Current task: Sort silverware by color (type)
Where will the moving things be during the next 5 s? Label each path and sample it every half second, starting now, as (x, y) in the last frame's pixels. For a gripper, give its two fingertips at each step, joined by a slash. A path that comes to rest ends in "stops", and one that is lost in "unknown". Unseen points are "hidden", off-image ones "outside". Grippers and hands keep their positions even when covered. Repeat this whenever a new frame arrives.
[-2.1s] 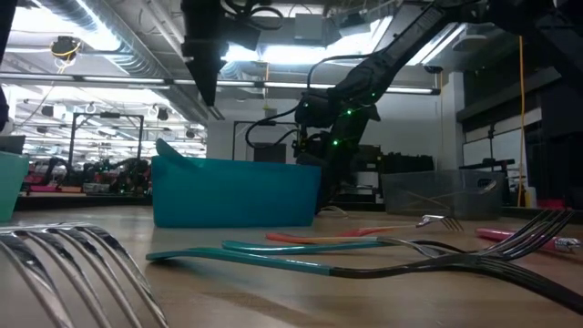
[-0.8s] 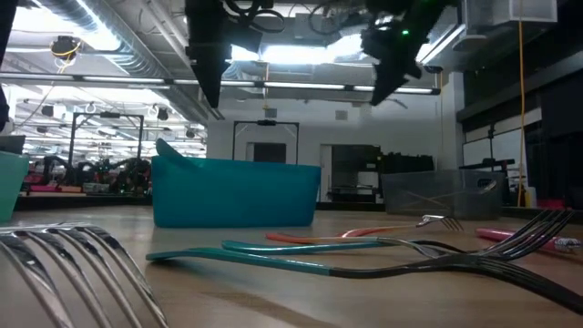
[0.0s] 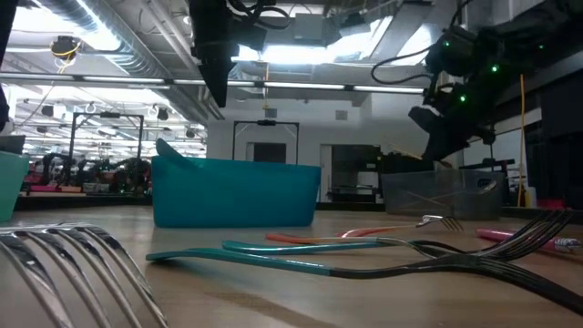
yellow-handled fork: (424, 159) (439, 174) (445, 182) (450, 188) (452, 191) (453, 193) stops
robot's left gripper: (222, 105)/(223, 107) (222, 105)/(223, 107) (226, 105)/(227, 107) (227, 105)/(228, 107) (227, 105)/(228, 106) (227, 105)/(228, 106) (227, 105)/(228, 106) (228, 106)/(228, 108) (260, 107)/(262, 106) (248, 126)/(251, 125) (217, 165)/(216, 165)
robot's right gripper: (426, 162)/(426, 162) (442, 180)/(442, 180) (445, 183)/(445, 184) (449, 196)/(449, 196) (449, 197)/(449, 197) (447, 196)/(450, 197) (445, 196)/(453, 197) (445, 196)/(452, 198) (441, 191)/(448, 193) (436, 176)/(444, 178) (430, 162)/(437, 165)

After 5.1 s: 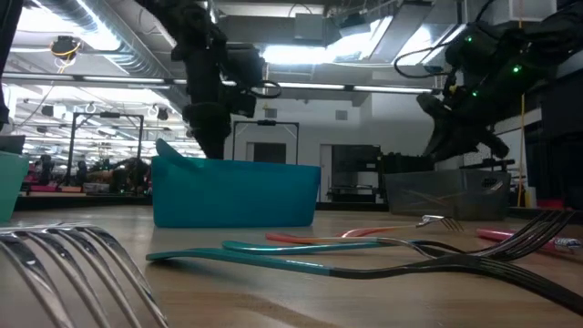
pink-handled fork: hidden hidden hidden hidden hidden hidden hidden (274, 159) (296, 140) (310, 125) (313, 119)
robot's left gripper: (221, 170)/(219, 170) (227, 187)/(224, 188) (220, 206)/(217, 208) (217, 211)/(213, 212) (214, 216)/(212, 217) (216, 212)/(214, 213) (234, 182)/(233, 183) (271, 160)/(269, 162) (293, 145)/(291, 147) (307, 128)/(306, 131) (307, 125)/(305, 128)
robot's right gripper: (423, 156)/(430, 160) (395, 122)/(400, 127) (396, 122)/(400, 128) (396, 124)/(401, 129) (396, 124)/(400, 129) (396, 123)/(400, 129) (383, 92)/(385, 99) (379, 74)/(380, 82) (360, 57)/(360, 68) (328, 64)/(331, 87) (319, 87)/(324, 111)

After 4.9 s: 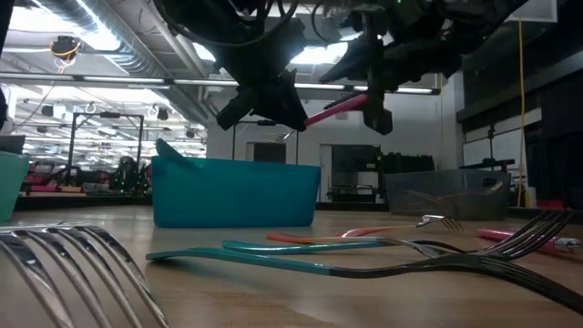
pink-handled fork: (313, 119) (313, 119) (313, 120) (312, 121) (312, 122) (314, 122) (323, 124) (347, 83) (349, 58) (344, 41) (339, 30)
robot's left gripper: (307, 125)/(305, 128) (307, 125)/(305, 128) (307, 125)/(305, 128) (307, 124)/(305, 128) (307, 123)/(305, 127) (307, 117)/(304, 123) (300, 110)/(298, 115) (282, 89)/(283, 91) (326, 52)/(328, 50) (328, 42)/(329, 38) (331, 23)/(337, 5)
robot's right gripper: (320, 81)/(324, 106) (322, 93)/(327, 118) (319, 100)/(324, 120) (322, 112)/(324, 116) (324, 118)/(324, 120) (332, 134)/(333, 136) (335, 133)/(335, 135) (357, 85)/(357, 86) (379, 64)/(379, 65) (358, 40)/(358, 41) (333, 42)/(333, 43)

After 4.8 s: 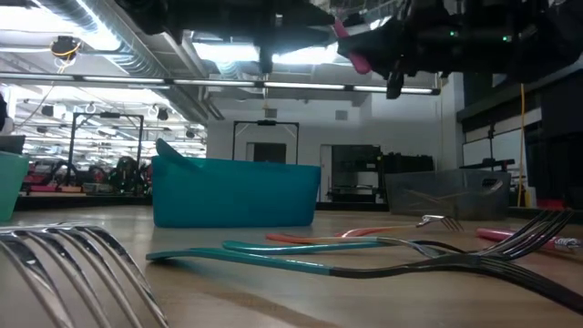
pink-handled fork: (341, 31) (337, 27) (338, 26) (338, 26) (338, 26) (343, 14) (476, 10) (556, 7) hidden hidden hidden
robot's left gripper: (330, 34)/(335, 20) (331, 15)/outside (332, 10)/(334, 3) (333, 8)/(333, 6) (333, 8)/(333, 7) (340, 2)/outside outside outside outside outside outside
robot's right gripper: (339, 42)/(339, 43) (333, 38)/(333, 39) (333, 36)/(333, 37) (333, 35)/(333, 40) (349, 34)/(348, 50) (404, 13)/(404, 29) (419, 40)/(423, 51) (421, 66)/(427, 74) (421, 66)/(427, 75) (431, 29)/(425, 50) outside/(474, 5)

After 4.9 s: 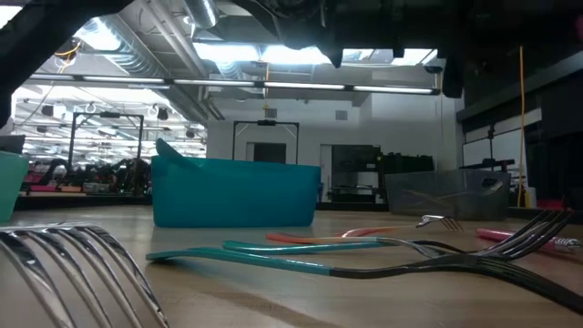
robot's left gripper: outside outside outside outside outside outside outside outside (580, 54)/outside (553, 71)/(580, 50) (484, 86)/(501, 75)
robot's right gripper: outside/(466, 11) outside/(460, 20) (456, 14)/(447, 39) (449, 23)/(442, 48) (449, 23)/(442, 48) (449, 24)/(442, 49) (449, 24)/(442, 49) (451, 33)/(445, 57) stops

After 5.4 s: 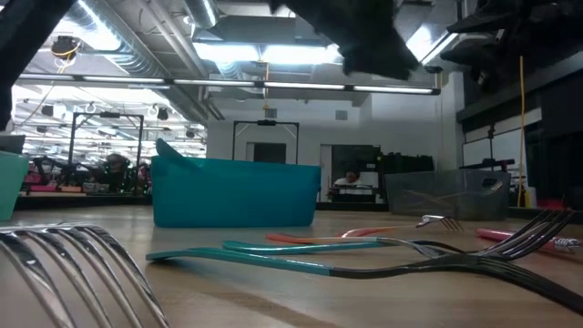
orange-handled fork: (401, 227) (401, 227) (401, 227) (401, 227) (401, 227) (401, 227) (398, 219) (391, 198) (384, 178) (352, 139) (304, 87)
robot's left gripper: (409, 74)/(417, 65) (318, 36)/(322, 28) (251, 81)/(253, 72) (255, 87)/(254, 78) (256, 86)/(255, 76) (256, 86)/(255, 76) (258, 84)/(257, 74) (258, 84)/(257, 74) (259, 83)/(259, 72) (265, 58)/(268, 36) (263, 62)/(269, 40)
robot's right gripper: (450, 32)/(443, 56) (421, 28)/(413, 52) (419, 26)/(400, 54) (417, 148)/(395, 152) (426, 205)/(401, 201) (428, 222)/(403, 217) (430, 241)/(408, 234) (423, 239)/(418, 238) (420, 204)/(420, 204) (340, 114)/(340, 114) (288, 59)/(288, 58)

